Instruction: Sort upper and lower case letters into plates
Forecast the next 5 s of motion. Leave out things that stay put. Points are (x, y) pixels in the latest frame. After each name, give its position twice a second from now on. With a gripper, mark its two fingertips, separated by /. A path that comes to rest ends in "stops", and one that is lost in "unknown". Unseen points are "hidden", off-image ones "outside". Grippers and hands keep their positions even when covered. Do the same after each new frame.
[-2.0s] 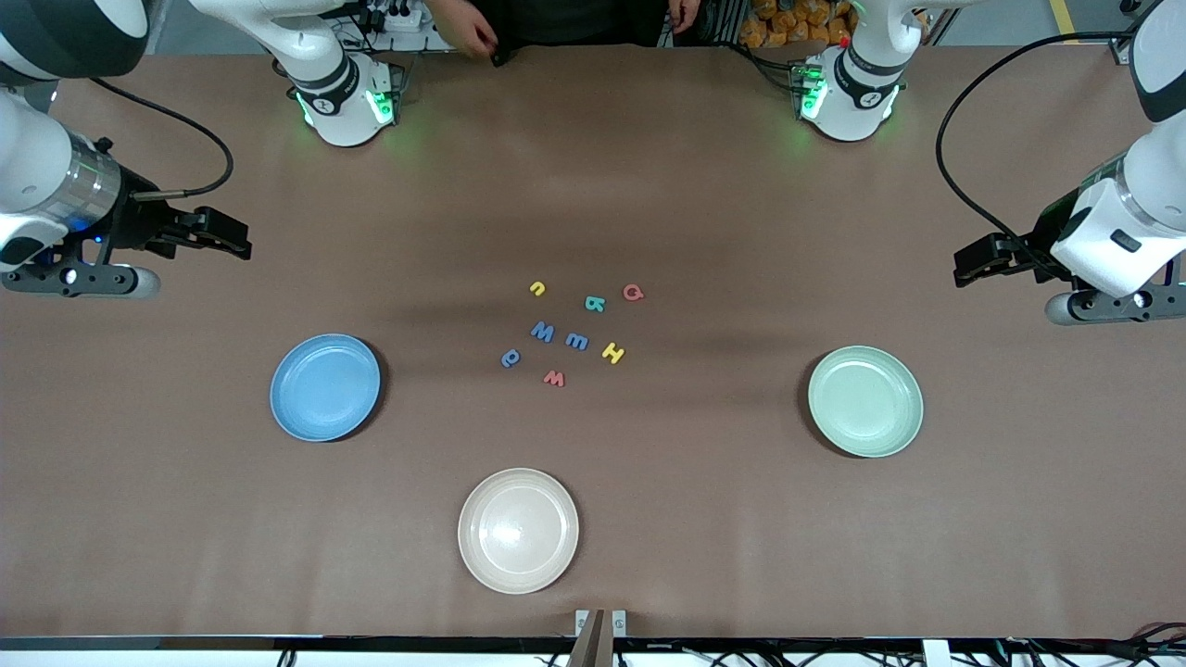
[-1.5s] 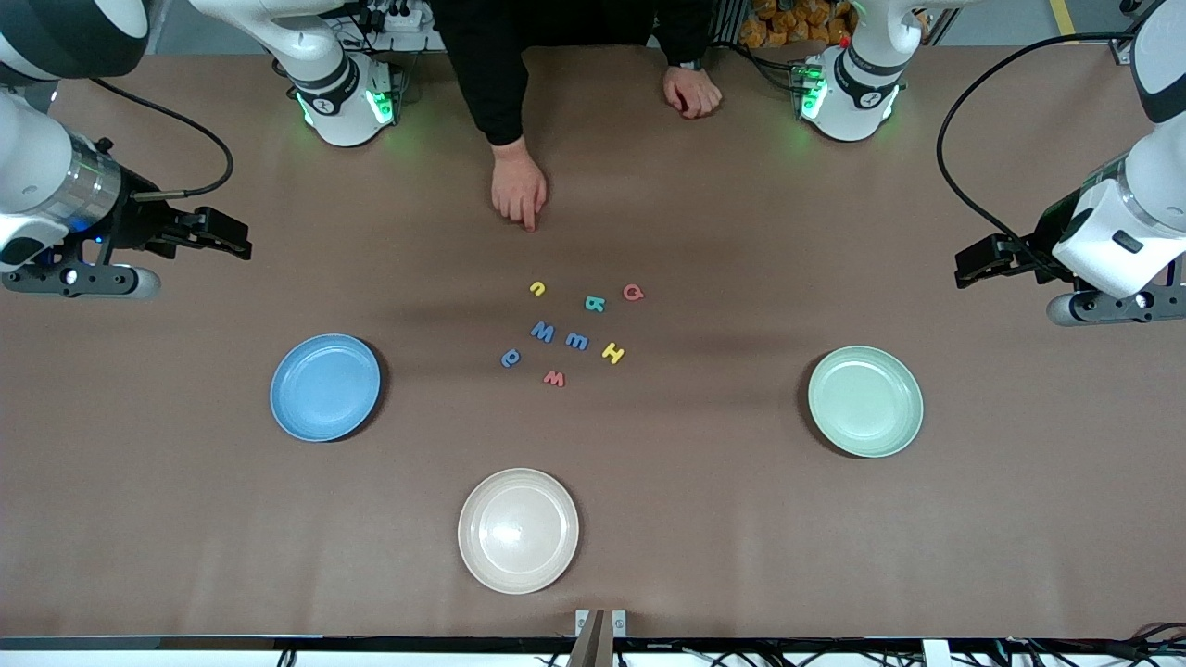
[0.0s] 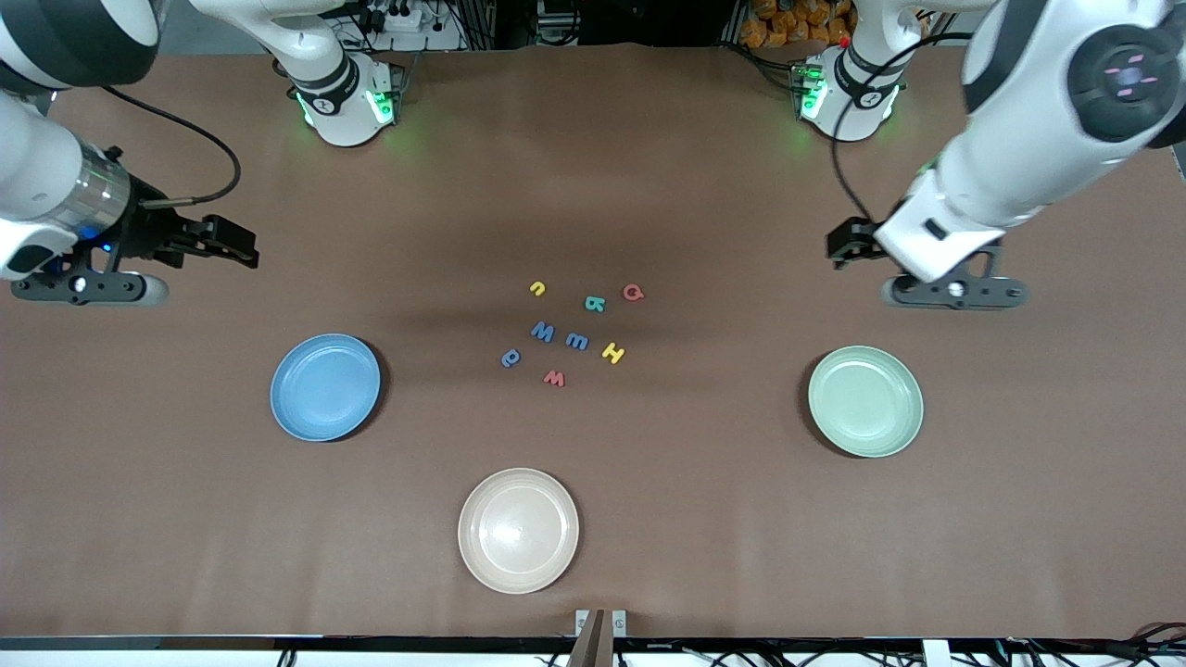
robot's left gripper: (840, 265)/(912, 267) (743, 282)/(807, 278) (675, 285)/(733, 282) (633, 287)/(686, 281) (622, 290)/(672, 284) (619, 287)/(667, 282) (616, 296)/(662, 290) (608, 292)/(654, 289) stops
robot's right gripper: (187, 261)/(255, 260) (248, 296)/(315, 297) (334, 313)/(396, 318) (412, 310)/(469, 319) (398, 313)/(455, 323) stops

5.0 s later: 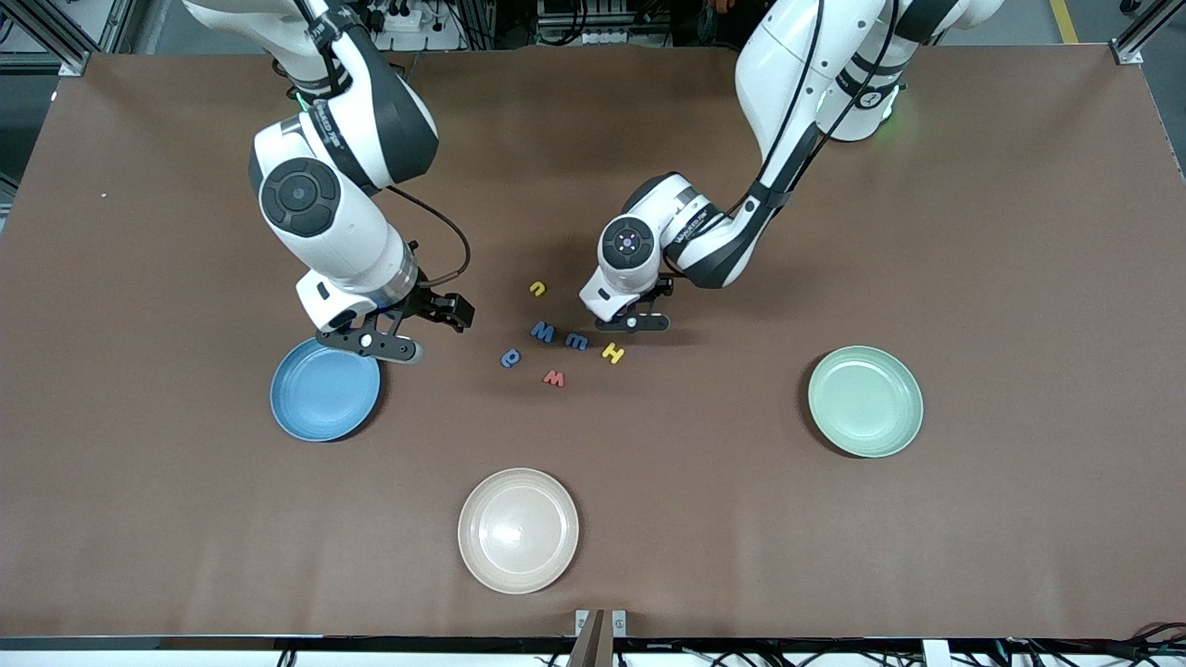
robot's left gripper: (612, 293)/(651, 293) (614, 293)/(645, 292) (615, 293)/(641, 292) (618, 293)/(635, 292) (621, 297)/(638, 295) (683, 327)/(701, 324) (785, 360)/(805, 358) (858, 374)/(878, 374) (858, 376)/(884, 378) (851, 383)/(905, 387) (855, 387)/(910, 391)
robot's right gripper: (403, 316)/(460, 325) (406, 314)/(463, 324) (412, 311)/(468, 321) (412, 310)/(469, 320) (426, 303)/(482, 314) (433, 300)/(488, 312) (486, 287)/(537, 300) (511, 279)/(557, 289) (512, 281)/(557, 290) stops

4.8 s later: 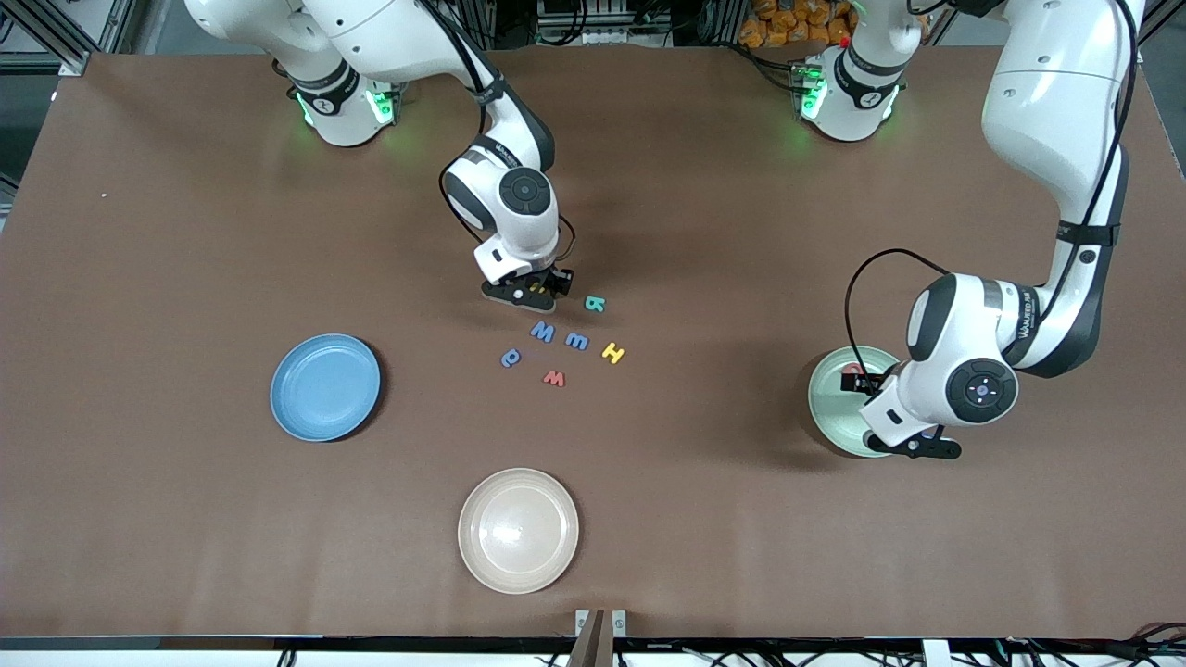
robot's left gripper: (854, 385)/(909, 389) (854, 386)/(910, 391) (801, 375)/(858, 379) (745, 355)/(799, 358) (683, 331)/(735, 340) (637, 332)/(687, 345) (612, 327)/(658, 341) (609, 330)/(655, 344) (601, 333)/(647, 347) (592, 332)/(637, 347) (594, 337)/(638, 351)
robot's right gripper: (518, 285)/(552, 293) (528, 289)/(549, 294) (532, 291)/(545, 294) (508, 309)/(521, 313) (430, 368)/(444, 370) (363, 392)/(379, 391) (307, 402)/(323, 401) (298, 403)/(339, 399) stops

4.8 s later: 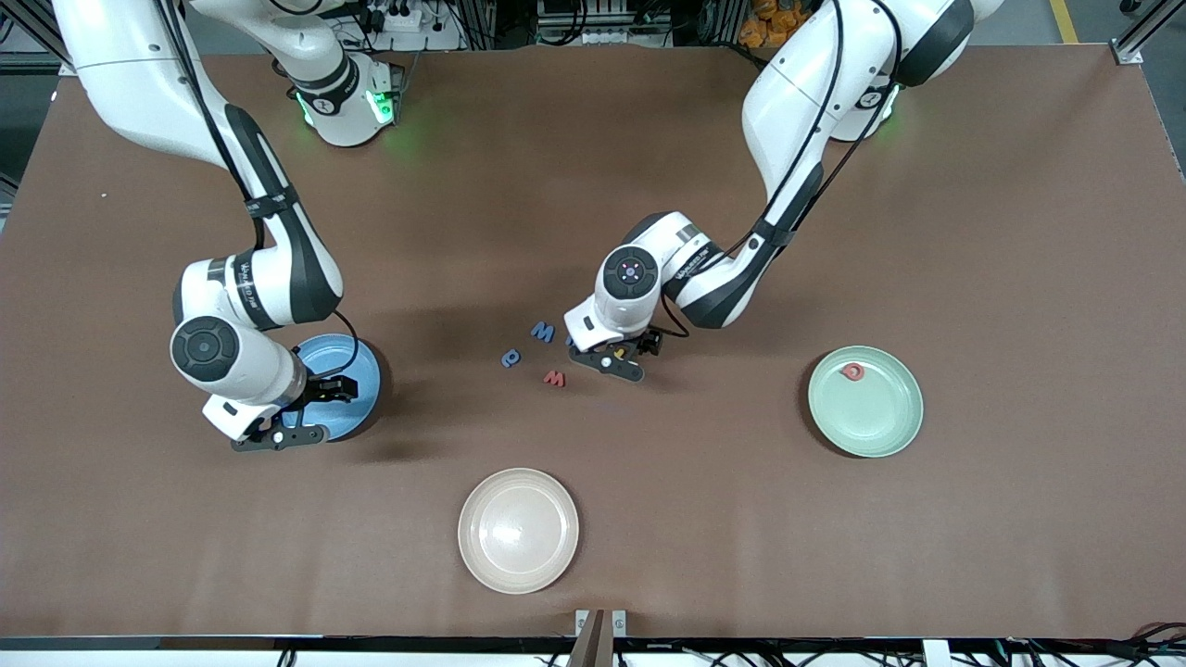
robot's left gripper: (593, 334)/(638, 349) (591, 336)/(635, 351) (594, 338)/(632, 351) (593, 340)/(629, 352) (596, 344)/(626, 353) (601, 347)/(617, 352) (607, 351)/(623, 355) (669, 378)/(686, 380) (769, 402)/(788, 402) (851, 403)/(870, 404) (852, 395)/(883, 396)
robot's right gripper: (292, 403)/(346, 397) (306, 400)/(359, 398) (358, 387)/(408, 393) (358, 387)/(409, 393) (358, 387)/(409, 394) (358, 387)/(409, 394) (386, 376)/(435, 388) (454, 356)/(499, 373) (481, 354)/(522, 371) (494, 357)/(517, 367) (497, 360)/(512, 366)

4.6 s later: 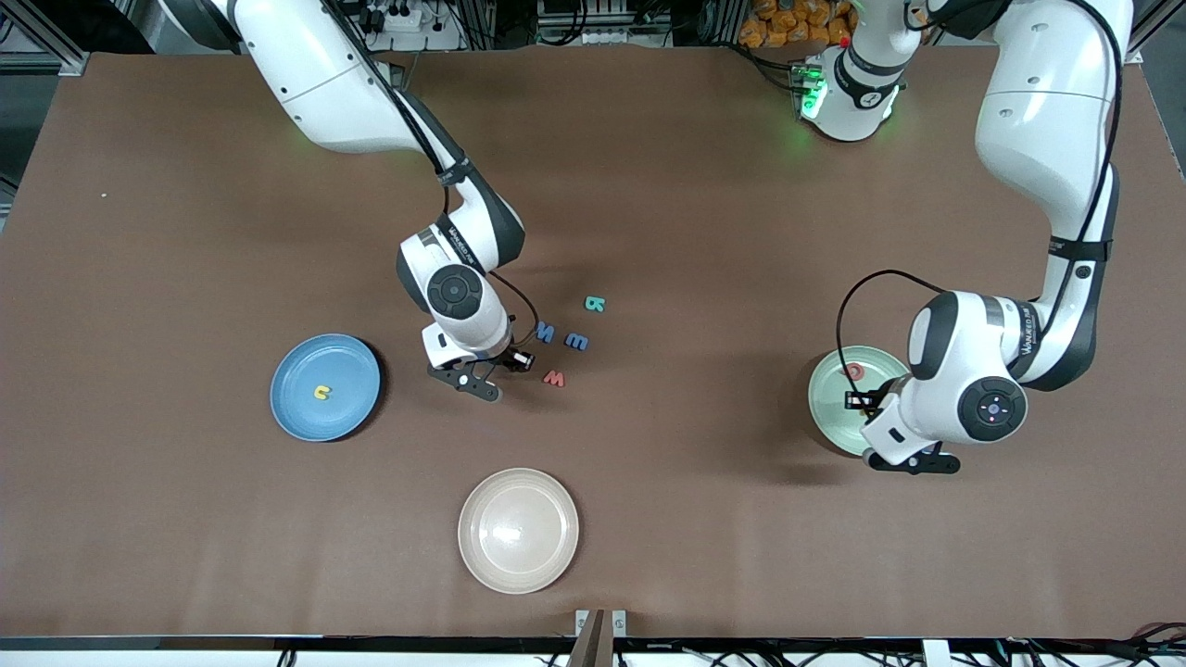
robot's left gripper: (859, 401)/(878, 402) (848, 394)/(888, 396) (845, 401)/(898, 404) (828, 404)/(884, 410) (818, 402)/(874, 409) (824, 403)/(883, 411) (818, 388)/(879, 398) (810, 381)/(869, 391) (733, 354)/(791, 365) (631, 303)/(686, 314) (567, 297)/(618, 308)
robot's right gripper: (497, 358)/(514, 366) (494, 361)/(509, 368) (486, 366)/(502, 373) (493, 359)/(509, 366) (496, 359)/(509, 365) (499, 361)/(509, 365) (495, 362)/(505, 367) (465, 374)/(476, 379) (378, 395)/(391, 398) (328, 398)/(341, 400) (317, 396)/(355, 400)

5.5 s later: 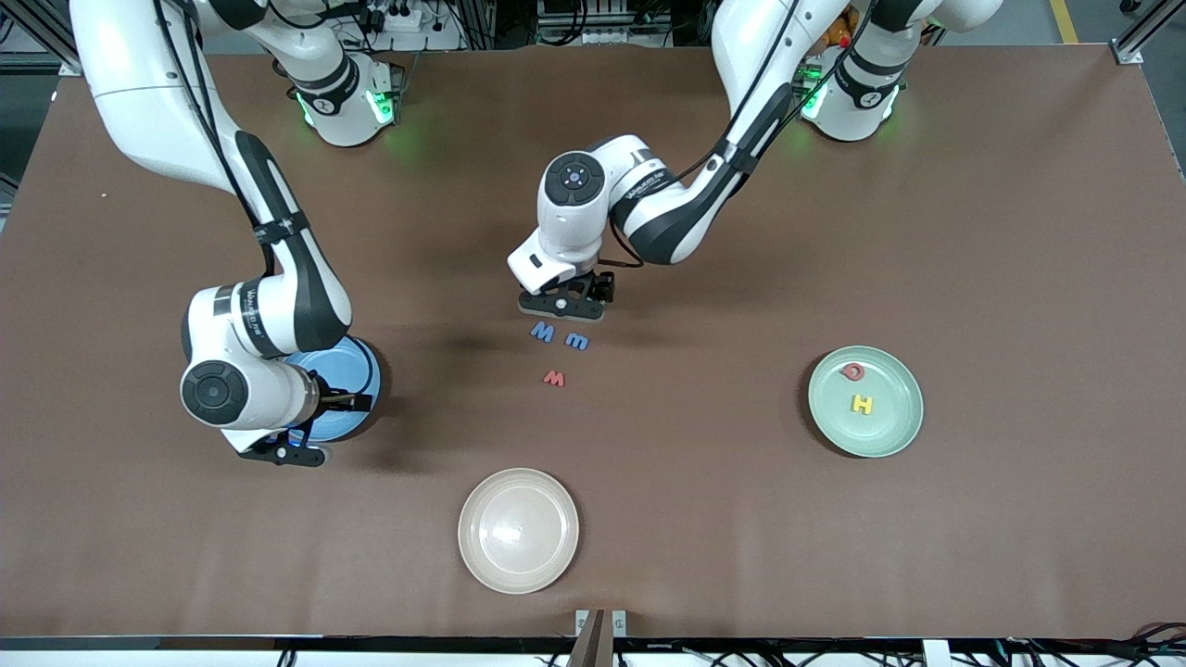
robot's left gripper: (540, 295)/(590, 303) (527, 314)/(577, 318) (514, 316)/(562, 320) (513, 324)/(561, 327) (512, 329)/(559, 332) (513, 329)/(559, 332) (514, 329)/(559, 332) (514, 328)/(559, 331) (519, 331)/(554, 333) (524, 332)/(547, 334) (524, 332)/(545, 334)
robot's right gripper: (309, 395)/(361, 401) (310, 395)/(361, 401) (336, 390)/(387, 402) (350, 387)/(399, 400) stops

